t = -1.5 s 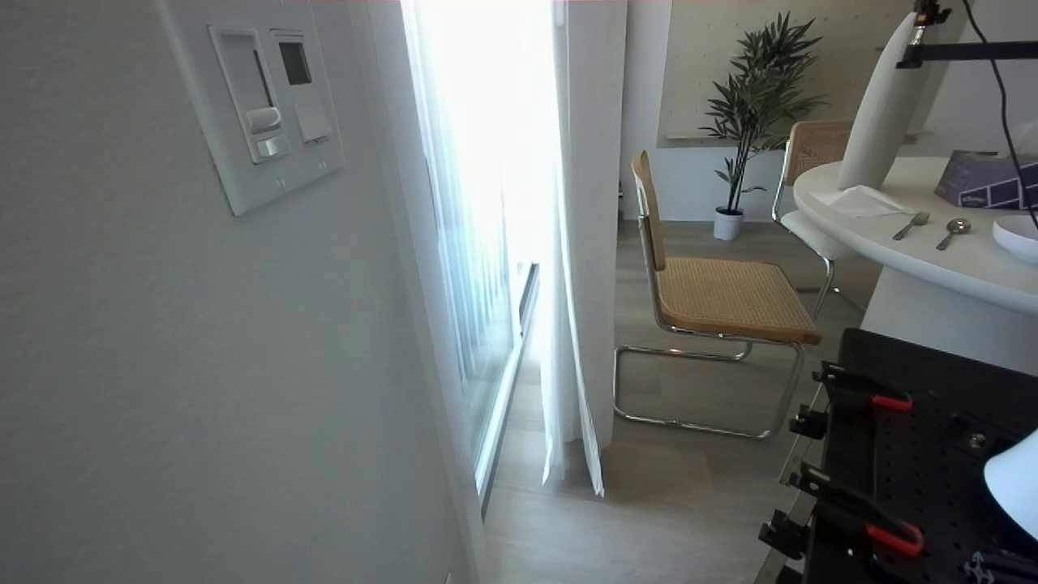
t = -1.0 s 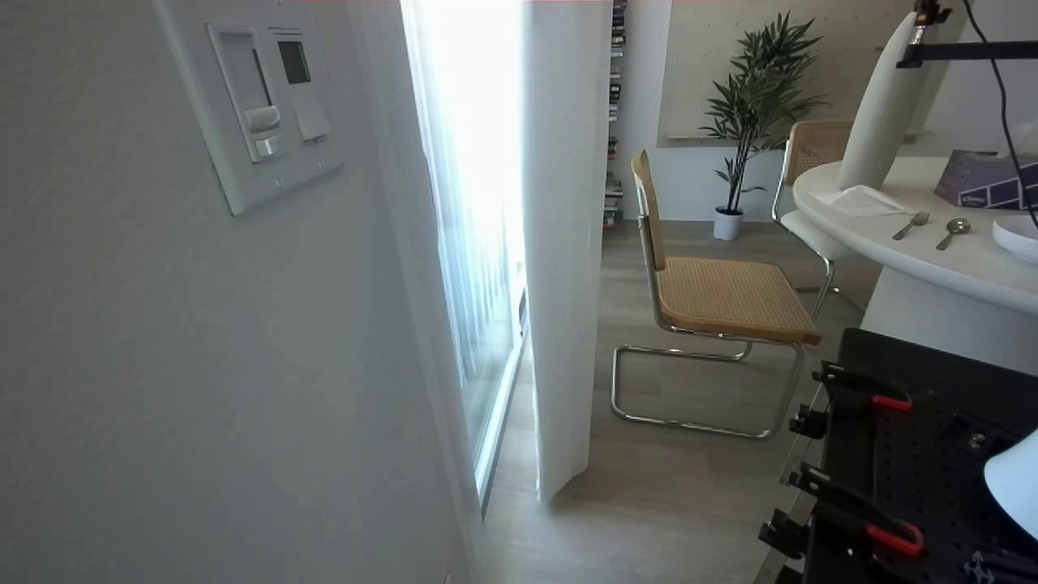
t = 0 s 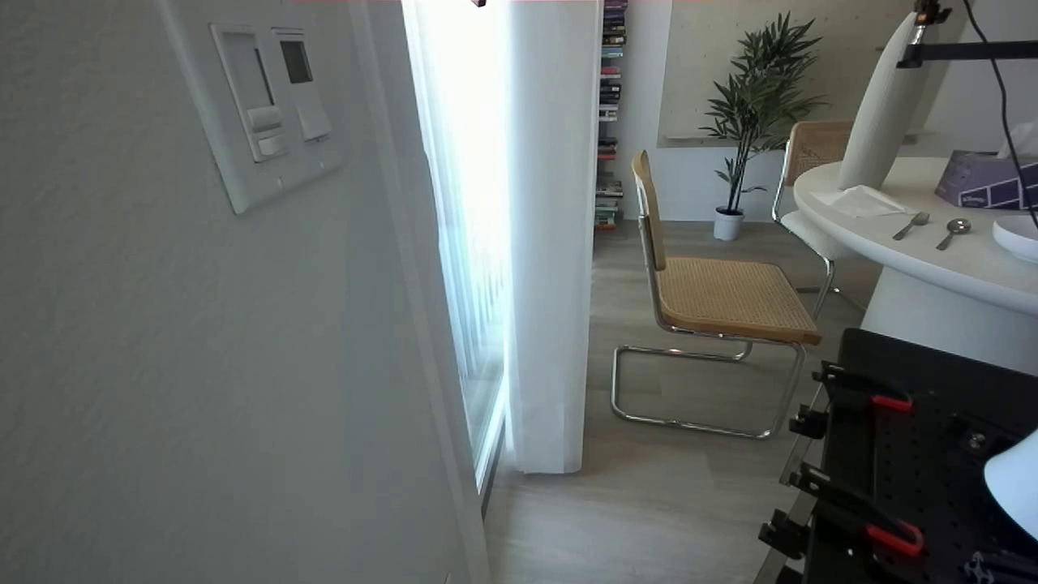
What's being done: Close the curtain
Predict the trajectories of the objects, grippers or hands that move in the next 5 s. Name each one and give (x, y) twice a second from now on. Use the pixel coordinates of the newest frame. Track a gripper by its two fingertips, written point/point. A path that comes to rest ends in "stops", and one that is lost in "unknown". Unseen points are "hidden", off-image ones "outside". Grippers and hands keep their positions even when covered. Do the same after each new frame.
white curtain: (550, 224) (567, 221) (584, 221) (600, 221) (611, 221) (608, 233) (594, 241) (579, 238) (576, 233) (574, 229) (565, 228)

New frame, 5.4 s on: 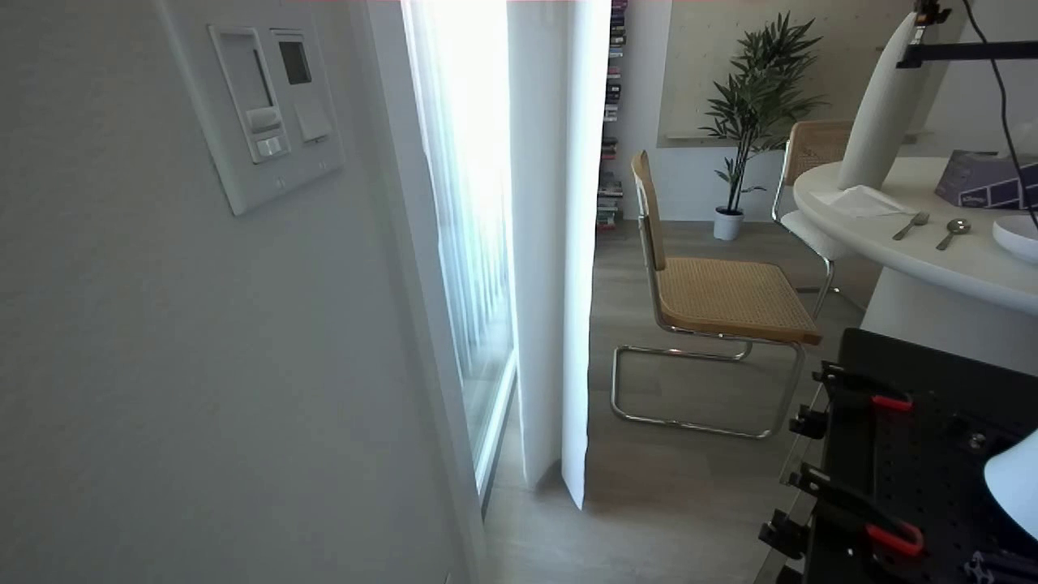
white curtain: (555, 230) (553, 227) (557, 227) (566, 230) (571, 230) (575, 230) (573, 232) (556, 233) (551, 243) (557, 260) (563, 270)

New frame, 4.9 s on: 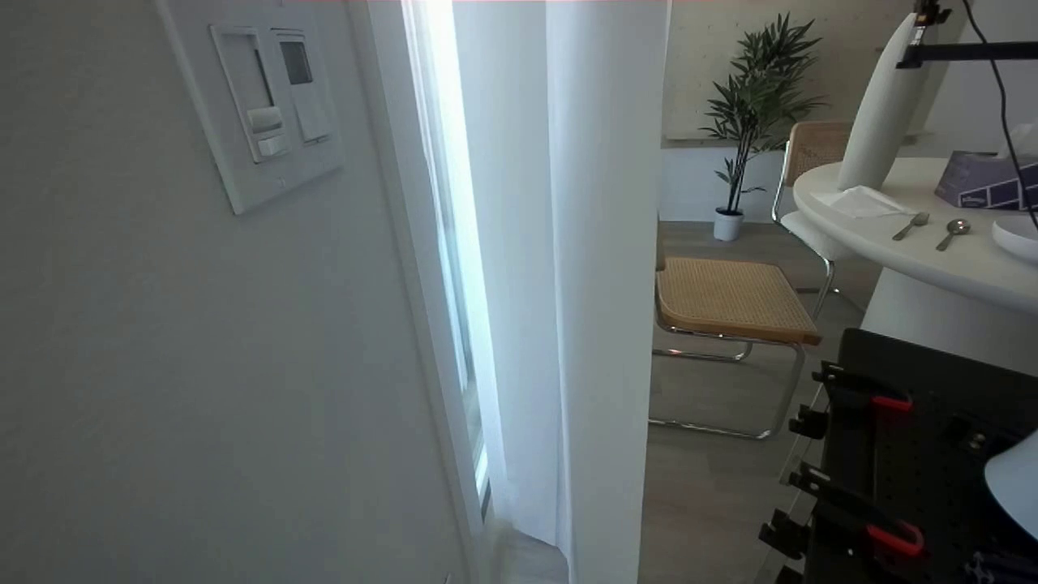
white curtain: (564, 269) (555, 275) (552, 275) (550, 273) (541, 271) (515, 267) (493, 269) (510, 269) (500, 269) (513, 272) (503, 269)
black robot gripper: outside outside outside outside outside (568, 219)/(517, 217) (577, 245)/(533, 238) outside outside outside outside

